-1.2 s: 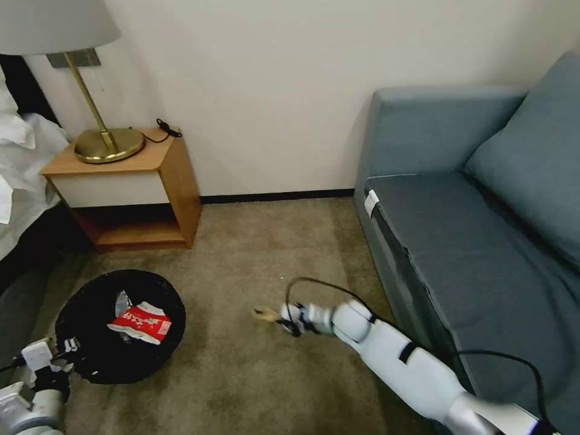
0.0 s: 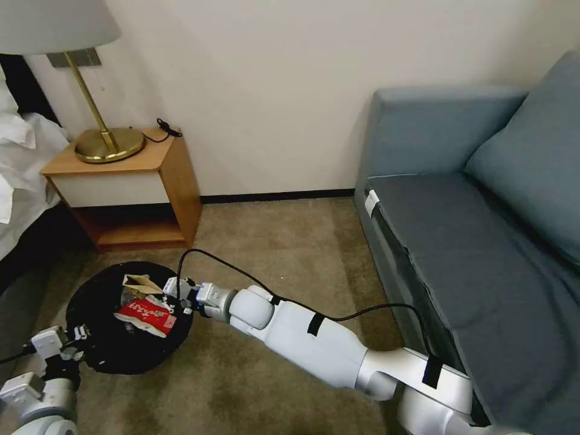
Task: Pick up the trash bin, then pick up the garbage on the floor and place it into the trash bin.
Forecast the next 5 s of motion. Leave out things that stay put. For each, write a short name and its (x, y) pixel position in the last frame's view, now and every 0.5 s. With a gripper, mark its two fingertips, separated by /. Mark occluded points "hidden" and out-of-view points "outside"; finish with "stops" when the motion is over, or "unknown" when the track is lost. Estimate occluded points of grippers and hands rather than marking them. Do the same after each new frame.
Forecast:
trash bin with black liner: (130, 318) (144, 311) (158, 304) (153, 307) (149, 312) (139, 311) (138, 315) (129, 336) (118, 346) (112, 344) (107, 342)
crumpled brown paper: (141, 285) (140, 285) (138, 285) (150, 285) (151, 296) (136, 307) (135, 318) (126, 342) (115, 352) (109, 349) (105, 346)
red and white wrapper: (147, 316) (160, 312) (173, 308) (172, 312) (168, 318) (160, 320) (158, 324) (149, 341) (140, 348) (137, 341) (134, 336)
robot's left gripper: (81, 311)/(83, 310) (93, 310)/(95, 309) (115, 298)/(116, 298) (110, 303)/(111, 303) (103, 312)/(105, 312) (98, 320)/(99, 319) (84, 334)/(85, 332) (93, 377)/(94, 376) (70, 381)/(71, 380) (40, 375)/(54, 358) (4, 373)/(48, 333)
robot's right gripper: (151, 292)/(151, 292) (136, 289)/(136, 290) (146, 290)/(146, 291) (154, 275)/(141, 295) (167, 260)/(145, 297) (166, 238)/(141, 273) (204, 189)/(171, 212) (243, 201)/(212, 221) (249, 210)/(218, 229) (250, 208)/(218, 228) (258, 205)/(226, 221)

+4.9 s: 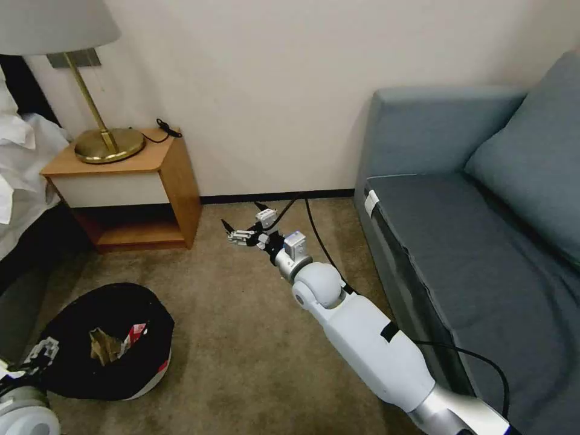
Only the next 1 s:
robot's left gripper: (7, 373)/(46, 336) (43, 291)/(94, 272) (75, 245)/(119, 236)
robot's right gripper: (256, 204)/(224, 221) (287, 213)/(254, 220) (287, 233)/(254, 236)

